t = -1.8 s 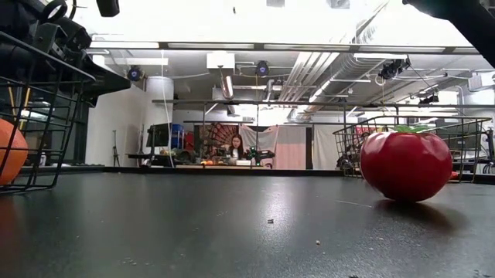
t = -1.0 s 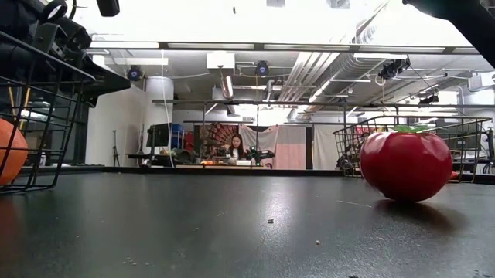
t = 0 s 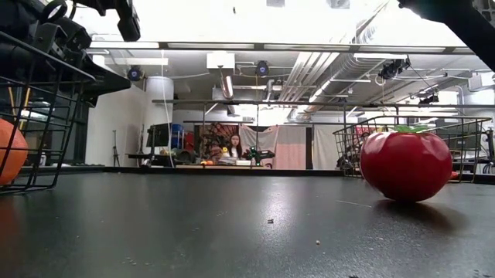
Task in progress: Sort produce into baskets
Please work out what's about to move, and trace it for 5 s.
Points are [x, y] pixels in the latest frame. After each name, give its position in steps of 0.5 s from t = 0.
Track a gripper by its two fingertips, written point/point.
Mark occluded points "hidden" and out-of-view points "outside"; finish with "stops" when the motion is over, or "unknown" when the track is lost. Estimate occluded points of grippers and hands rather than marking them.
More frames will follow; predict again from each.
red tomato: [406, 165] [406, 165] [406, 165] [406, 165] [406, 165] [401, 166] [397, 166] [373, 149] [264, 64] hidden hidden
right gripper: outside [40, 4]/[63, 22] [145, 14]/[171, 49] [364, 71]/[336, 83] [422, 51]/[391, 86] [410, 131]/[378, 134] [397, 164]/[374, 155] [364, 146]/[356, 141] [252, 50]/[262, 64] outside outside

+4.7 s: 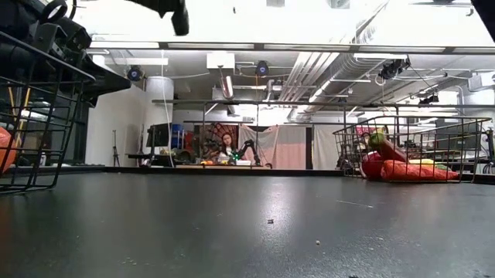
right gripper: outside outside outside [68, 38]/[96, 61] [145, 4]/[167, 37] [330, 20]/[326, 60] [362, 26]/[344, 65] [394, 32]/[361, 70] [406, 48]/[372, 79] [389, 79]/[371, 94] [372, 110]/[370, 108]

